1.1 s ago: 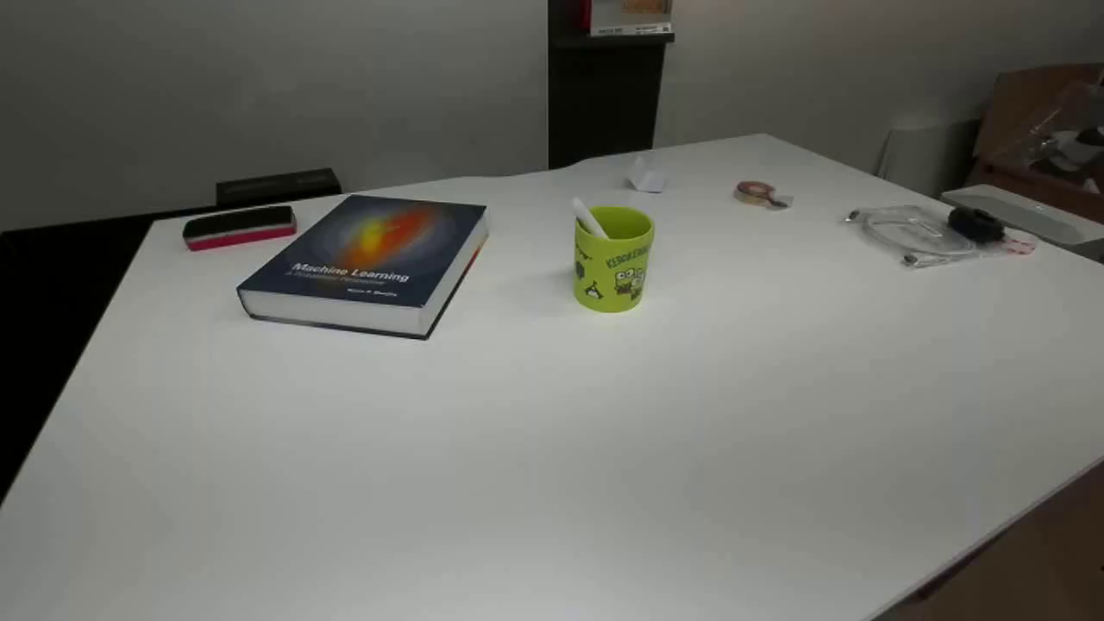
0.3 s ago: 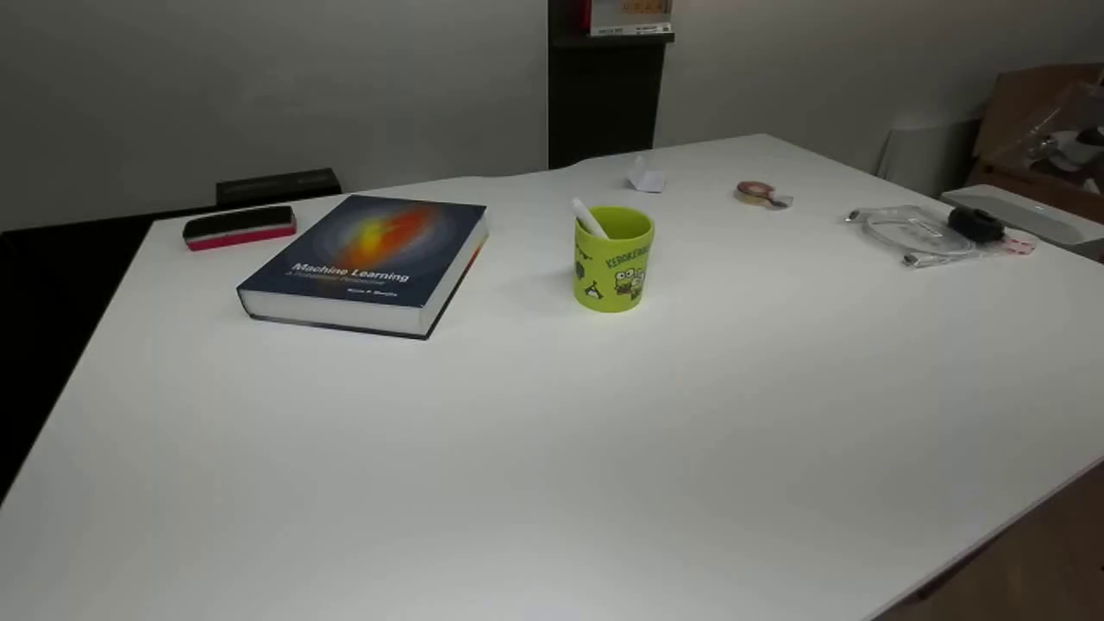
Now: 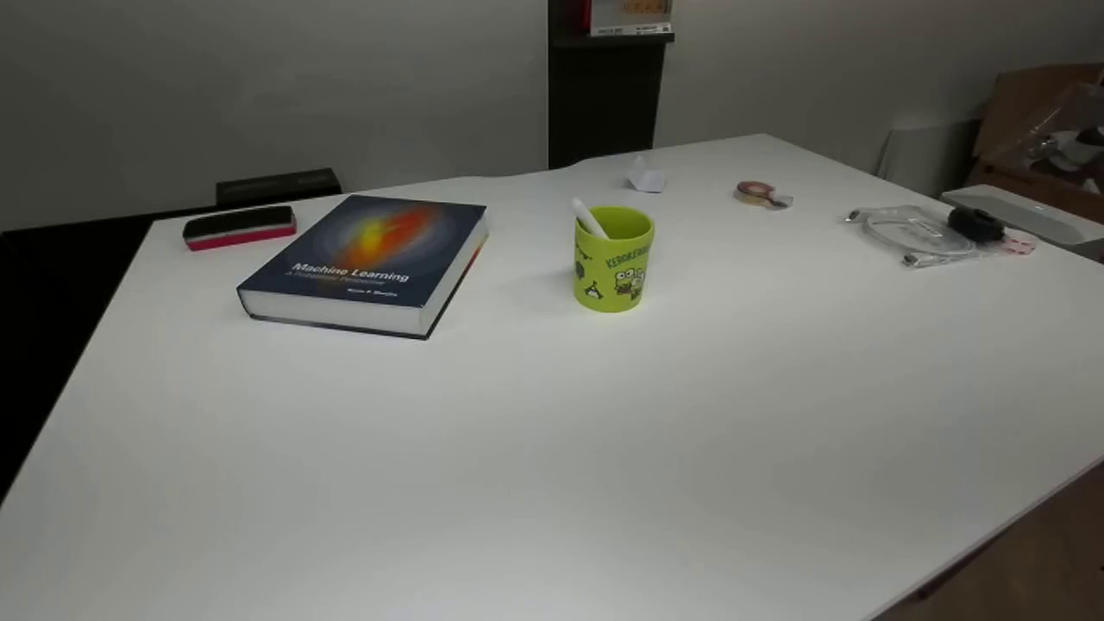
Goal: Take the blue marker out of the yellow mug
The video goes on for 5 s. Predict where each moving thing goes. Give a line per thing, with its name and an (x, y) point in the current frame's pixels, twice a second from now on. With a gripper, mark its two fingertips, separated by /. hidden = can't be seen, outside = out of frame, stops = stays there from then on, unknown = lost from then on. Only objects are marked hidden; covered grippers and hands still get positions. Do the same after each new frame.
white marker with blue cap: (607, 240) (607, 240) (607, 240) (607, 240) (607, 240) (607, 240) (607, 240) (607, 240) (608, 239) (613, 234) (647, 213)
gripper: outside outside/(951, 19) (797, 46)/(732, 87) (701, 91)/(631, 126) (701, 104)/(635, 140) (654, 158)/(594, 195) (608, 169)/(551, 205) (594, 183)/(549, 210) (583, 207)/(568, 215) (593, 203)/(581, 209) (614, 138)/(602, 145)

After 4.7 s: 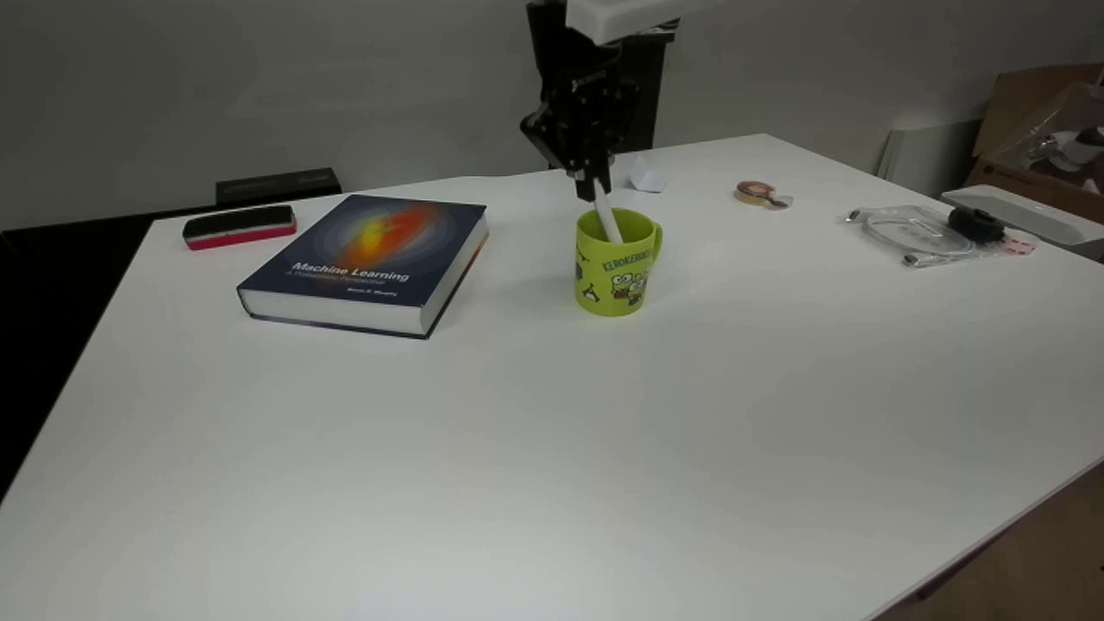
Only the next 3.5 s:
white marker with blue cap: (614, 233) (664, 204) (713, 174) (731, 189) (718, 233) (714, 253) (712, 269) (699, 290)
gripper: (599, 191)/(587, 198) (625, 110)/(612, 116) (697, 80)/(684, 83) (732, 149)/(718, 149) (712, 198)/(699, 197) (717, 217)/(704, 215) (716, 231)/(704, 229) (723, 219)/(680, 212)

